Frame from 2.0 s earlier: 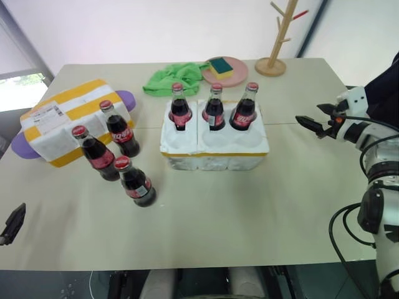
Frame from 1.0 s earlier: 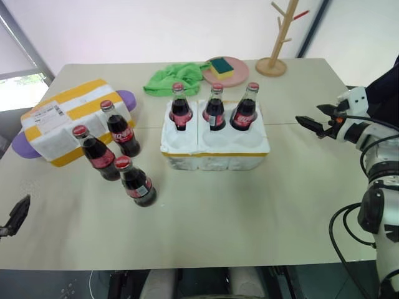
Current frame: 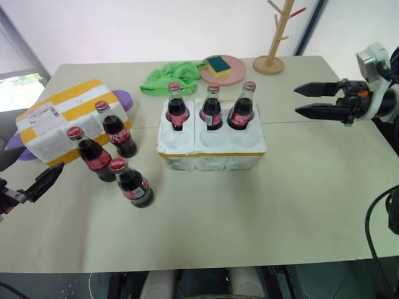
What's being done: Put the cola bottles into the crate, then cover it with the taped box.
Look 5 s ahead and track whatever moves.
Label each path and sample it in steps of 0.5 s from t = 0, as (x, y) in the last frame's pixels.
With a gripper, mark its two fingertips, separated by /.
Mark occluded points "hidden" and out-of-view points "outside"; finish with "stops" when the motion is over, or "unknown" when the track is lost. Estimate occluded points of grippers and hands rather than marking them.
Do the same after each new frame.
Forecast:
glass cola bottle: (97, 156) (97, 156) (97, 156) (95, 155) (92, 141) (94, 116) (105, 98) (139, 90) (162, 93) (173, 91) (175, 104)
left gripper: (26, 146)/(64, 163) (52, 134)/(85, 152) (73, 130)/(104, 148) (85, 131)/(109, 145) (89, 116)/(105, 127) (92, 86)/(108, 99) (105, 64)/(120, 78) (142, 55)/(154, 69) (168, 60)/(179, 73) (181, 58)/(190, 71) (183, 74)/(191, 87)
right gripper: (294, 91)/(295, 110) (295, 96)/(301, 118) (290, 107)/(301, 135) (278, 119)/(293, 149) (273, 119)/(288, 149) (273, 119)/(285, 148) (277, 119)/(286, 147) (279, 120)/(288, 148) (281, 121)/(289, 151) stops

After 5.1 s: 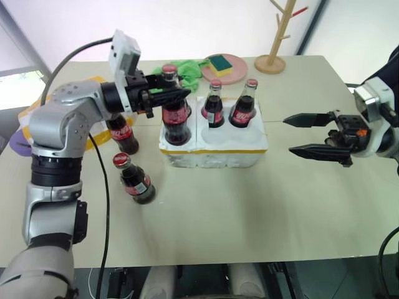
glass cola bottle: (175, 107) (178, 130) stops
glass cola bottle: (136, 183) (136, 183) (136, 183) (136, 183) (136, 183) (136, 183) (139, 178) (140, 177) (140, 178) (152, 141) (184, 88)
left gripper: (183, 78)/(191, 91) (178, 98)/(191, 121) (158, 88)/(176, 111) (123, 108)/(146, 134) (99, 149)/(125, 178) (109, 165)/(135, 188) (120, 166)/(145, 188) (132, 165)/(154, 184) (143, 163)/(161, 178) (162, 128)/(179, 145) (198, 79)/(215, 98)
right gripper: (283, 121)/(289, 149) (281, 119)/(286, 146) (281, 114)/(286, 141) (278, 115)/(283, 141) (277, 115)/(282, 140) (279, 116)/(284, 141) (280, 117)/(287, 143) (279, 118)/(287, 144) (279, 119)/(287, 145) (278, 121)/(284, 147) (277, 123)/(282, 149)

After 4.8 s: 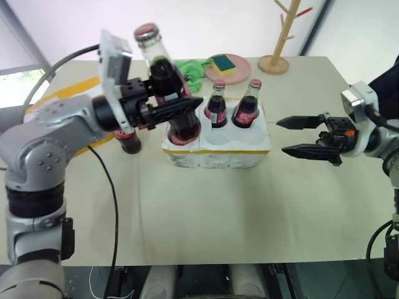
glass cola bottle: (170, 89) (206, 86) (222, 97) (222, 98) (224, 105) (224, 110) (218, 126) stops
left gripper: (186, 79)/(203, 100) (218, 80)/(232, 95) (229, 95)/(244, 110) (229, 94)/(244, 108) (231, 100)/(247, 113) (228, 106)/(243, 119) (224, 107)/(246, 123) (215, 58)/(242, 76) (138, 10)/(171, 23) (69, 56)/(107, 75) (66, 99)/(101, 111)
right gripper: (276, 123)/(282, 149) (278, 123)/(282, 149) (277, 124)/(280, 149) (277, 124)/(279, 150) (277, 123)/(279, 148) (278, 122)/(280, 148) (279, 119)/(281, 146) (280, 115)/(282, 141) (280, 111)/(280, 137) (281, 107)/(281, 132) (282, 107)/(283, 131)

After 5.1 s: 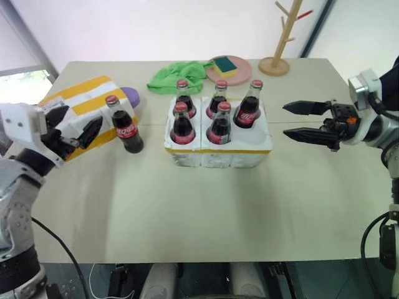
glass cola bottle: (121, 130) (121, 130) (121, 130) (122, 130) (123, 131) (125, 132) (159, 121) (204, 110) (236, 103) (268, 95) (272, 97)
left gripper: (69, 106)/(102, 116) (95, 123)/(123, 133) (105, 127)/(131, 135) (115, 127)/(139, 135) (119, 127)/(140, 135) (122, 127)/(141, 135) (161, 119)/(178, 133) (211, 110)/(225, 130) (238, 104)/(254, 120) (266, 97)/(284, 110) (269, 98)/(287, 111)
right gripper: (282, 107)/(283, 131) (284, 107)/(285, 131) (283, 106)/(283, 130) (281, 106)/(281, 130) (280, 108)/(280, 132) (279, 110)/(279, 135) (287, 112)/(286, 137) (296, 115)/(293, 140) (298, 118)/(294, 143) stops

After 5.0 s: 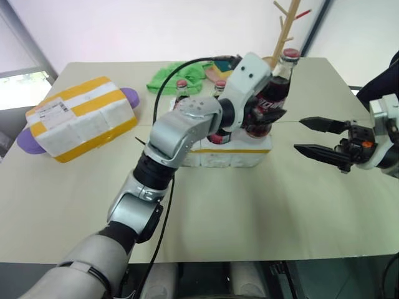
glass cola bottle: (272, 97) (275, 105) (262, 105) (262, 112) (255, 121) (250, 129) stops
left gripper: (269, 98)/(287, 111) (273, 105)/(290, 119) (257, 106)/(274, 117) (256, 102)/(273, 114) (234, 67)/(259, 79) (211, 25)/(241, 41) (26, 72)/(62, 88) outside (0, 184)/(11, 193) (4, 171)/(11, 182) (13, 154)/(20, 167)
right gripper: (299, 121)/(294, 146) (299, 120)/(294, 145) (299, 118)/(294, 143) (299, 118)/(293, 142) (297, 114)/(291, 138) (294, 110)/(290, 132) (291, 106)/(294, 133) (274, 109)/(280, 137) (274, 109)/(279, 135) (275, 107)/(277, 133) (276, 106)/(277, 132)

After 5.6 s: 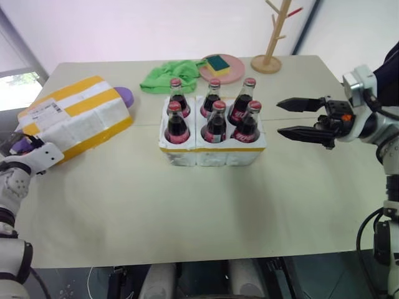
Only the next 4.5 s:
white foam box with yellow tape: (75, 120) (72, 113) (82, 104) (108, 65) (103, 45) (105, 34) (173, 19) (217, 64) (219, 78) (220, 92)
left gripper: (25, 135)/(31, 148) (21, 128)/(27, 143) (27, 112)/(32, 128) (36, 65)/(41, 82) (25, 33)/(29, 51) (22, 30)/(29, 49) (86, 12)/(93, 33) (140, 55)/(143, 71) (145, 70)/(148, 85) (150, 85)/(153, 100)
right gripper: (276, 105)/(277, 130) (278, 103)/(278, 130) (281, 105)/(280, 130) (290, 107)/(287, 131) (293, 107)/(290, 132) (296, 106)/(293, 131) (299, 106)/(297, 132) (294, 108)/(291, 133) (289, 112)/(286, 137) (283, 116)/(282, 141)

